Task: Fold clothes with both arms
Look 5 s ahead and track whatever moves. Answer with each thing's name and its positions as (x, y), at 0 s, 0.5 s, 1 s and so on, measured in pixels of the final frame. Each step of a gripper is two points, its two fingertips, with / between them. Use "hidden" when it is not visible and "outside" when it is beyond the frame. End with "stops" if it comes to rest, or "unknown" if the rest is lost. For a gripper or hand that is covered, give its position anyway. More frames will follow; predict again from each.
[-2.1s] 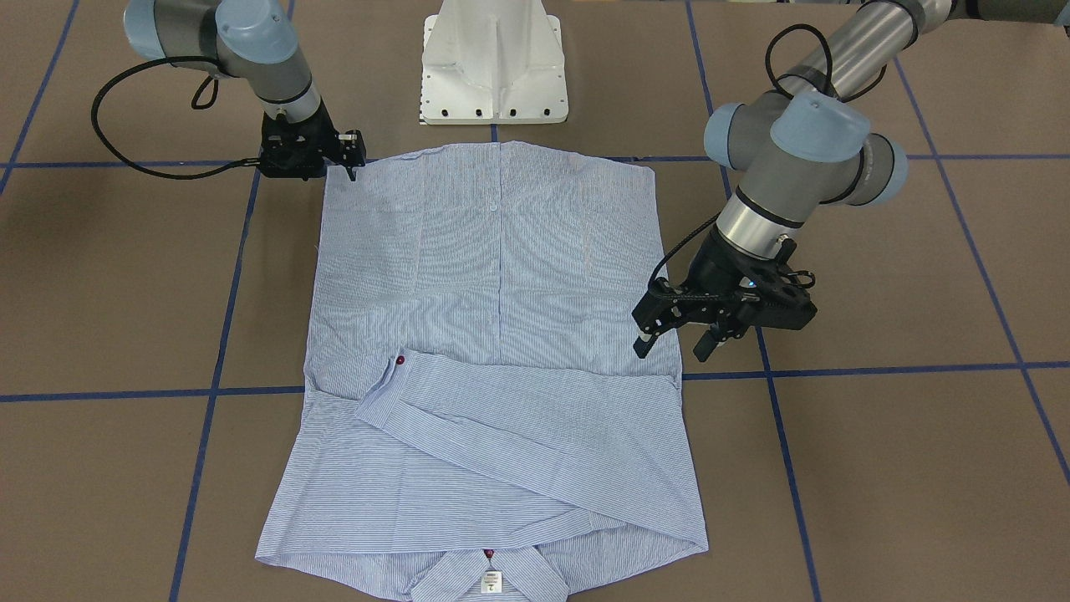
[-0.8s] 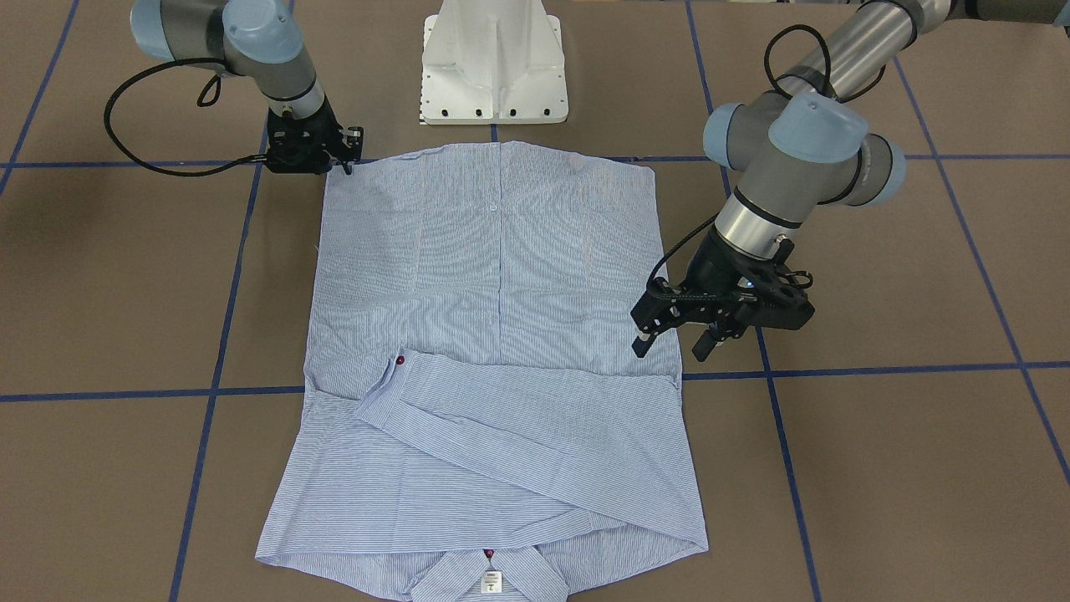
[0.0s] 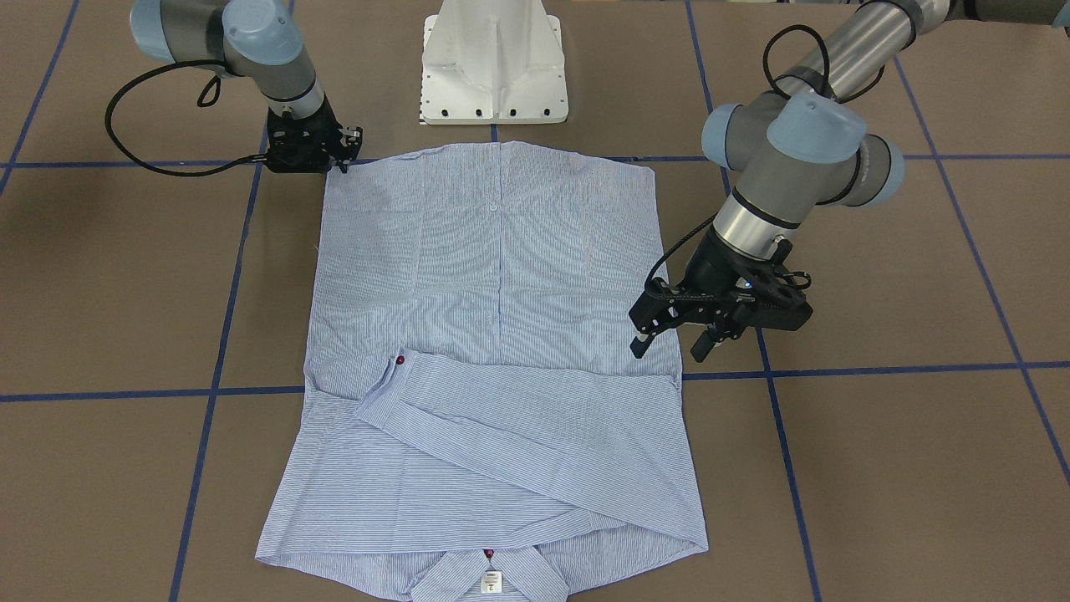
robot's left gripper: (692, 359)/(637, 354) (691, 359)/(635, 354) (691, 360)/(636, 355) (692, 360)/(636, 355) (689, 352)/(634, 347) (682, 275)/(633, 269) (660, 195)/(614, 196) (653, 177)/(610, 183) (660, 178)/(622, 186) stops
robot's right gripper: (345, 169)/(324, 170) (343, 169)/(323, 170) (338, 170)/(326, 170) (337, 169)/(332, 169) (341, 165)/(340, 165) (341, 178)/(340, 178) (346, 170)/(345, 170) (351, 162)/(350, 162) stops

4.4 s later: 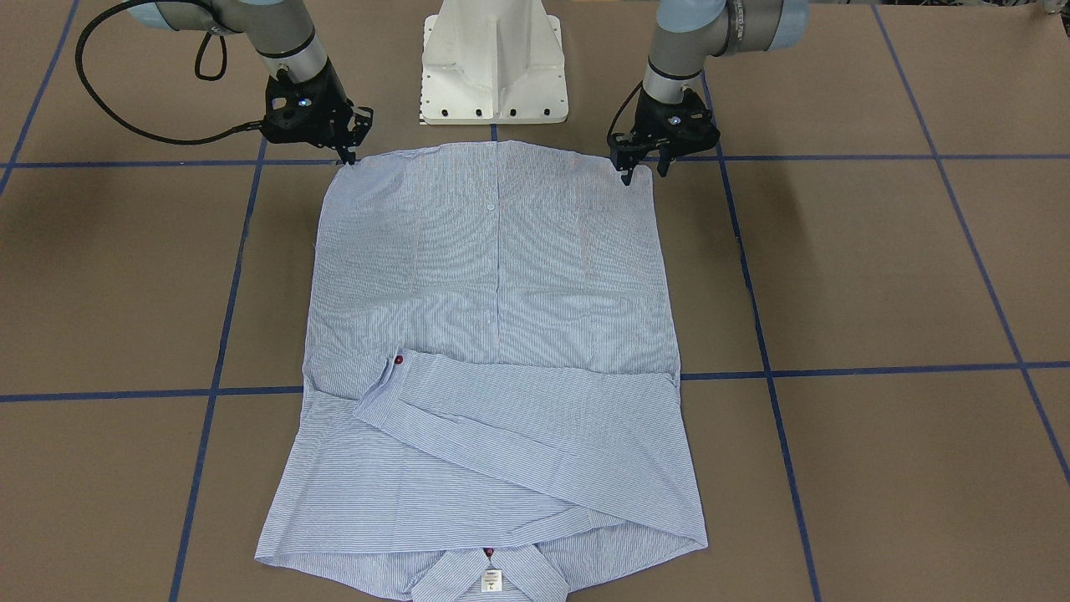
light blue striped shirt: (490, 373) (490, 373) (490, 373) (490, 369) (491, 365) (491, 361) (493, 329) (496, 301) (500, 279) (500, 288) (501, 301)
robot's left gripper: (659, 176)/(625, 184) (656, 174)/(627, 180) (655, 174)/(632, 180) (649, 175)/(635, 178) (638, 173)/(637, 173) (636, 141)/(635, 141) (642, 94)/(641, 94) (641, 62)/(640, 62) (635, 51)/(634, 52) (644, 108)/(643, 108) (669, 150)/(668, 150)
robot's right gripper: (352, 162)/(351, 162) (353, 160)/(352, 160) (353, 160)/(352, 160) (353, 160)/(351, 160) (353, 155)/(352, 155) (356, 124)/(355, 124) (346, 87)/(345, 87) (338, 60)/(336, 61) (329, 60)/(328, 60) (315, 116)/(314, 116) (301, 162)/(300, 162)

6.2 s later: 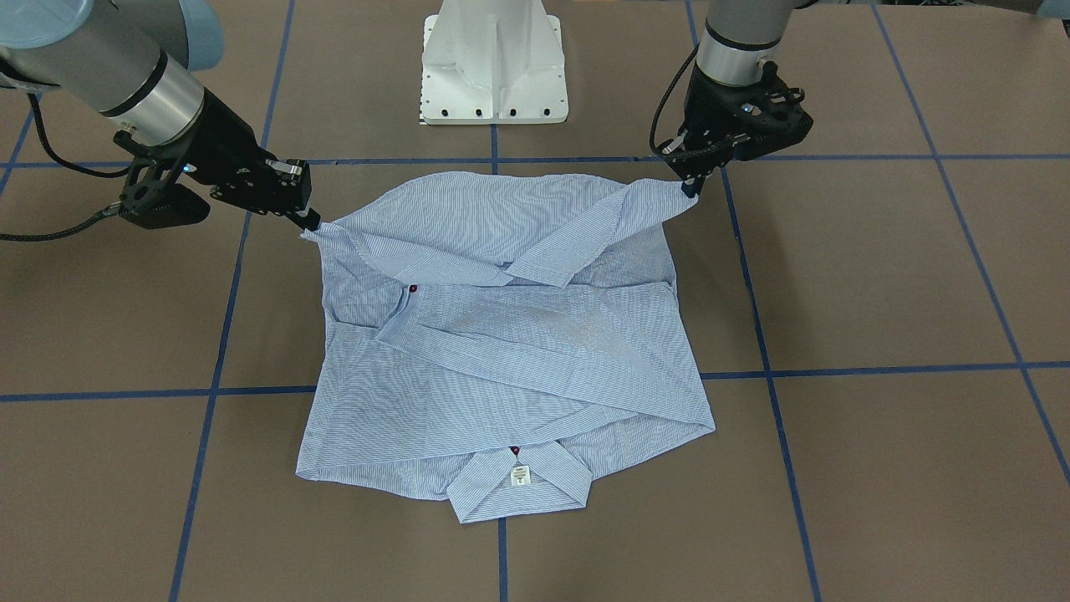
light blue striped shirt: (505, 339) (506, 355) (507, 370) (507, 372) stops
robot's left gripper: (691, 195)/(690, 196) (711, 249)/(710, 250) (711, 300)/(710, 301) (721, 339)/(720, 339) (709, 363)/(708, 363) (719, 388)/(718, 388) (728, 406)/(727, 406) (729, 407)/(728, 407) (744, 401)/(712, 411) (761, 392)/(706, 410) (761, 376)/(705, 393)
robot's right gripper: (316, 226)/(315, 226) (304, 287)/(302, 287) (315, 339)/(313, 339) (318, 384)/(317, 384) (320, 412)/(319, 412) (317, 429)/(315, 429) (310, 434)/(309, 434) (307, 436)/(306, 436) (316, 442)/(297, 439) (331, 444)/(273, 437) (324, 376)/(265, 375)

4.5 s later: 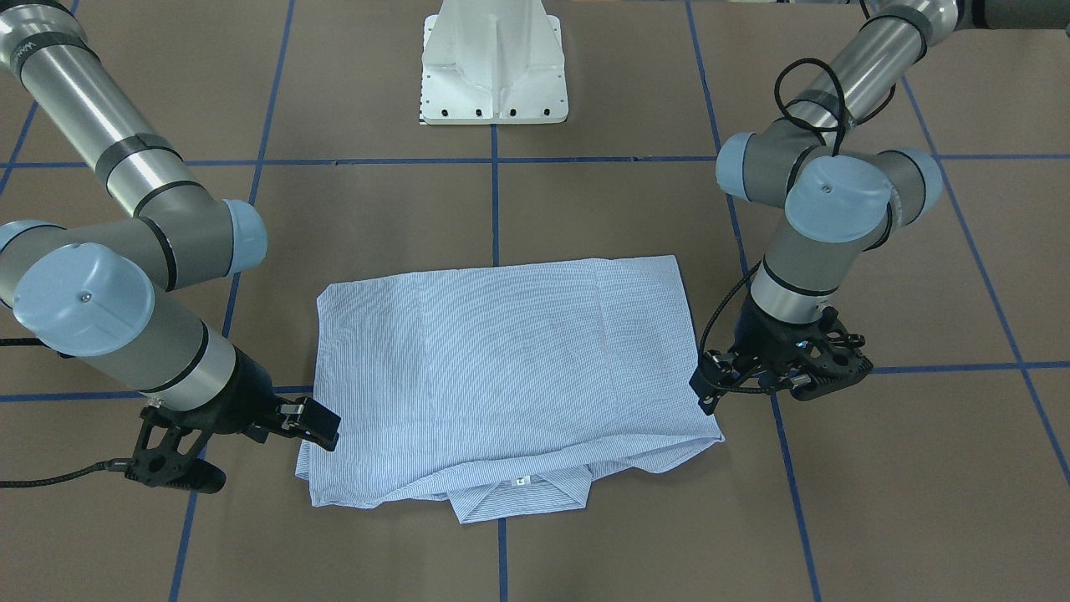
light blue striped shirt: (507, 380) (507, 380) (507, 380) (507, 380) (507, 380) (499, 377) (487, 372) (433, 310) (376, 245) (348, 205) (351, 193)
robot's left gripper: (761, 391)/(706, 409) (761, 375)/(704, 392) (760, 354)/(702, 371) (759, 346)/(701, 363) (759, 346)/(700, 363) (759, 345)/(700, 362) (758, 330)/(697, 347) (756, 324)/(696, 341) (747, 319)/(689, 338) (732, 311)/(674, 329) (720, 304)/(661, 319)
robot's right gripper: (332, 442)/(272, 435) (323, 371)/(265, 369) (330, 318)/(275, 319) (349, 304)/(296, 306) (352, 299)/(307, 301) (343, 297)/(335, 297) (312, 282)/(312, 282) (247, 195)/(246, 196) (249, 96)/(248, 96) (275, 33)/(274, 33) (305, 15)/(300, 15)

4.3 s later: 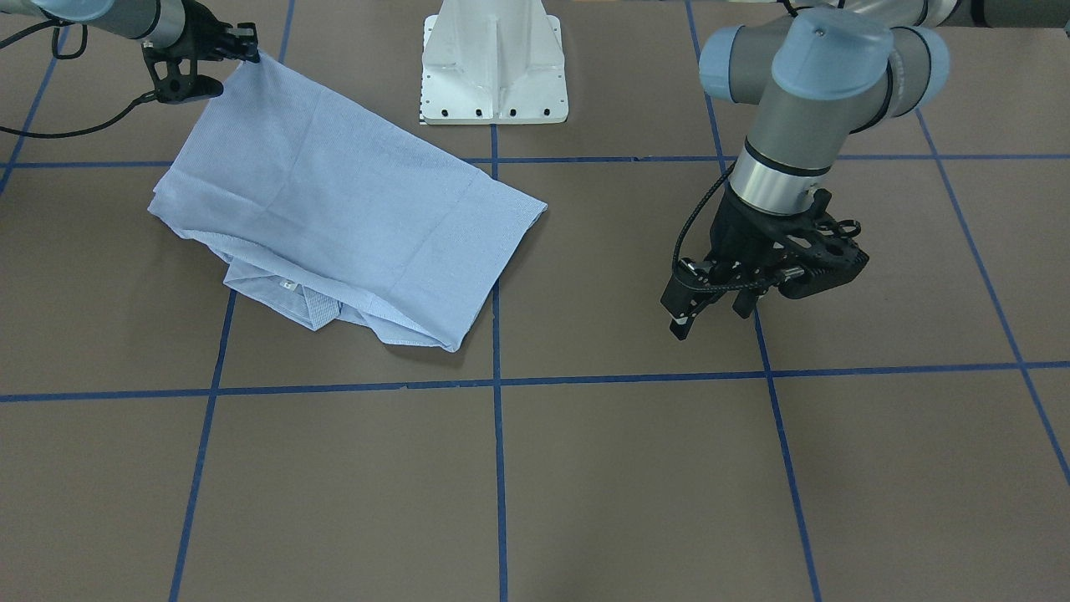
light blue striped shirt: (346, 211) (349, 199) (353, 186) stops
robot's left gripper: (738, 316)/(680, 335) (729, 308)/(671, 325) (696, 292)/(637, 305) (626, 248)/(569, 254) (575, 205)/(524, 213) (560, 203)/(515, 214) (552, 208)/(513, 218) (548, 211)/(514, 221) stops
robot's right gripper: (257, 58)/(256, 59) (297, 14)/(296, 14) (315, 40)/(294, 41) (330, 152)/(283, 155) (298, 205)/(248, 215) (259, 239)/(198, 262) (249, 251)/(187, 275) stops

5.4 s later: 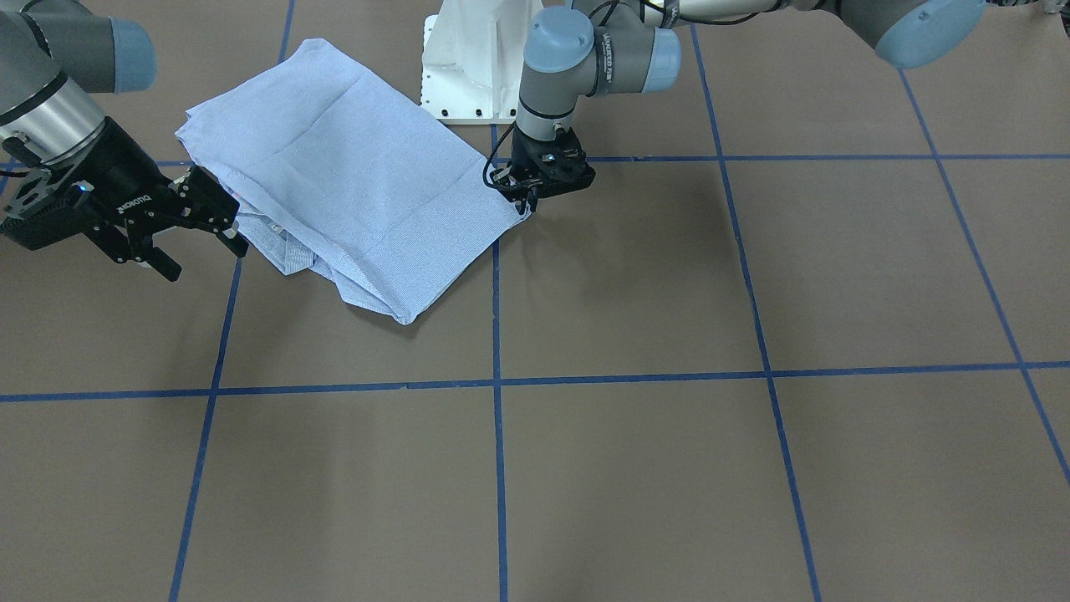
light blue striped shirt: (354, 181) (353, 182) (379, 209) (420, 251) (443, 283) (457, 311) (471, 338) stops
robot's left gripper: (530, 209)/(517, 212) (522, 207)/(521, 207) (548, 246)/(547, 247) (585, 321)/(584, 321) (591, 404)/(591, 405) (575, 460)/(574, 460) (582, 489)/(581, 490) (602, 486)/(568, 497) (607, 434)/(551, 444) (585, 351)/(521, 351) (578, 295)/(511, 289)
robot's right gripper: (244, 254)/(182, 276) (243, 255)/(181, 276) (241, 253)/(179, 275) (241, 252)/(179, 274) (242, 251)/(180, 272) (241, 251)/(180, 272) (240, 252)/(178, 273) (264, 251)/(202, 273) (348, 273)/(283, 289) (376, 302)/(315, 313) (401, 309)/(343, 319)

